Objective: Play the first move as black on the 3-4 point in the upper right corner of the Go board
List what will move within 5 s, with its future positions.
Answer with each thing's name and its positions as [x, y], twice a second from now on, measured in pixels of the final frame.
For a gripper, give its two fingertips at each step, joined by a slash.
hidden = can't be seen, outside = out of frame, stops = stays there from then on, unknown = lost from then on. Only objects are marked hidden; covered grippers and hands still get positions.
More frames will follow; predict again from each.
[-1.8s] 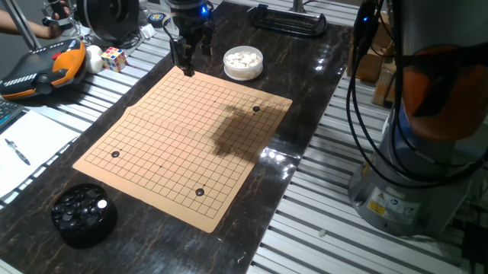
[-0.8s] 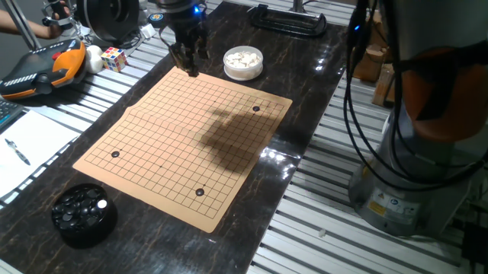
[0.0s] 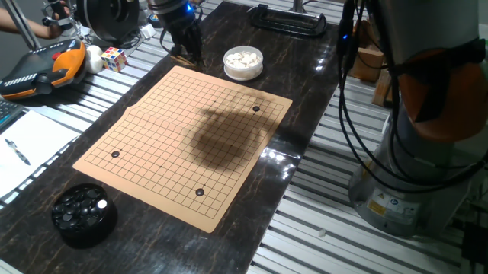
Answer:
gripper: [201, 69]/[201, 68] [201, 68]/[201, 68] [200, 69]/[200, 69] [200, 69]/[200, 69] [193, 68]/[193, 68] [165, 70]/[165, 70] [155, 93]/[155, 93] [142, 111]/[142, 111] [128, 125]/[128, 125] stops

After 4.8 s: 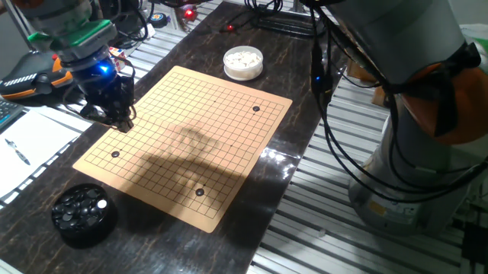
gripper: [127, 127]/[127, 127] [122, 130]/[122, 130] [102, 149]/[102, 149] [91, 171]/[91, 171] [91, 174]/[91, 174] [91, 175]/[91, 175] [76, 195]/[80, 193] [67, 209]/[76, 204] [69, 208]/[79, 203] [70, 212]/[79, 207] [70, 213]/[78, 208]

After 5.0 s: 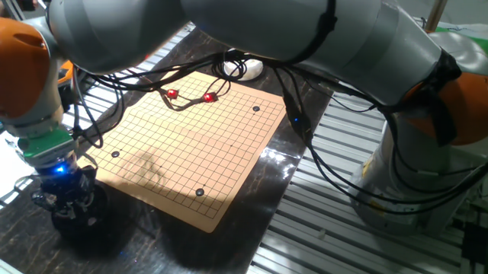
gripper: [70, 213]/[78, 209] [73, 213]/[74, 212] [71, 204]/[71, 204] [71, 201]/[71, 201] [66, 207]/[73, 203] [62, 215]/[76, 208] [62, 220]/[77, 213] [63, 224]/[78, 216] [64, 223]/[78, 216] [67, 221]/[75, 217] [69, 215]/[71, 215]

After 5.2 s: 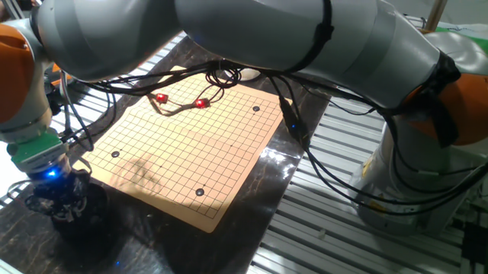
black Go stone: [78, 222] [77, 214] [80, 192] [87, 169] [89, 168] [91, 167] [90, 161] [89, 154] [94, 144] [109, 131] [122, 121]
gripper: [69, 215]/[71, 214] [69, 207]/[71, 206] [73, 193]/[75, 192] [85, 168]/[86, 167] [94, 159]/[96, 158] [89, 165]/[90, 164] [88, 165]/[90, 164] [88, 165]/[90, 164] [88, 142]/[89, 141] [108, 130]/[108, 129] [122, 119]/[123, 118]

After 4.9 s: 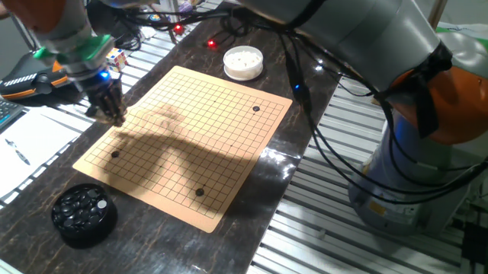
black Go stone: [120, 123] [133, 113] [149, 102] [147, 103] [146, 104] [147, 103] [153, 97] [160, 89] [168, 81] stops
gripper: [118, 123]/[119, 122] [134, 111]/[134, 110] [147, 101]/[148, 100] [146, 103]/[146, 102] [145, 103]/[146, 102] [145, 103]/[146, 102] [150, 97]/[150, 96] [158, 88]/[159, 87] [168, 80]/[168, 80] stops

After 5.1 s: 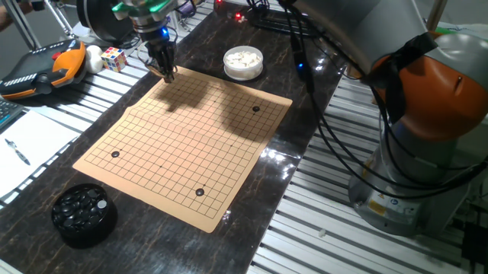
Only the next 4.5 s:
black Go stone: [169, 81] [173, 81] [178, 82] [180, 84] [181, 86] stops
gripper: [169, 81]/[169, 80] [173, 79]/[173, 78] [177, 81]/[177, 81] [178, 84]/[178, 83] [178, 86]/[178, 85] stops

